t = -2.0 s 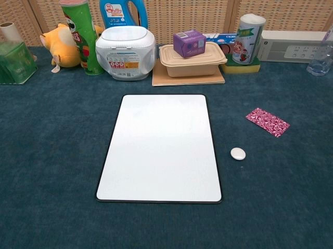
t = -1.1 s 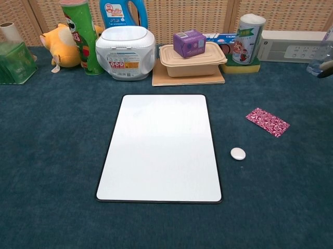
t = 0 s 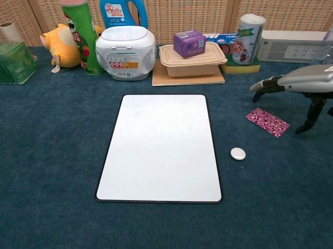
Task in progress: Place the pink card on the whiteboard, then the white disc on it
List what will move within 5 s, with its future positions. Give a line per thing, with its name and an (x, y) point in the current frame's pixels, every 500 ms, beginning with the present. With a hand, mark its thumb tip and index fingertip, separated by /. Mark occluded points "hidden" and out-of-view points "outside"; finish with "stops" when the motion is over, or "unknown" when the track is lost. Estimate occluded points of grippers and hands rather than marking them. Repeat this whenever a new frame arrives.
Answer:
pink patterned card: (267, 122) (267, 122) (267, 122) (267, 122) (266, 122) (271, 121) (256, 111) (218, 108) (191, 116) (176, 126) (173, 130)
robot hand: (296, 132)/(254, 101) (288, 132)/(248, 102) (284, 134)/(245, 104) (281, 135)/(246, 109) (281, 135)/(248, 112) (279, 134)/(253, 114) (262, 126)/(239, 105) (222, 123)/(203, 100) (194, 131)/(179, 108) (180, 138)/(162, 106) (195, 137)/(171, 99)

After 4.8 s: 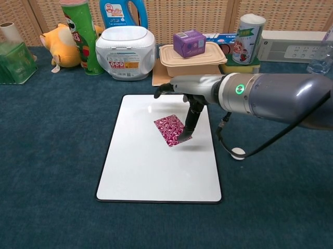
white disc: (238, 154) (238, 154) (238, 154) (238, 154) (238, 154) (238, 154) (238, 154) (237, 154) (237, 155) (232, 147) (210, 129)
robot hand: (178, 140)/(156, 97) (216, 137)/(192, 106) (237, 151)/(215, 126) (250, 160)/(230, 140) (249, 162)/(232, 143) (247, 161)/(233, 145) (243, 160)/(235, 147) (242, 160)/(234, 148) (242, 162)/(234, 149) (237, 155)/(229, 141) (214, 137)/(207, 122)

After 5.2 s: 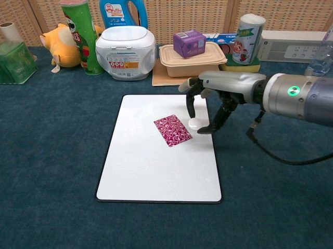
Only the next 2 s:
white disc: (195, 123) (170, 123) stops
robot hand: (198, 132)/(193, 117) (172, 130)/(169, 117) (173, 129)/(160, 106) (201, 115)/(176, 67) (332, 70)/(312, 27)

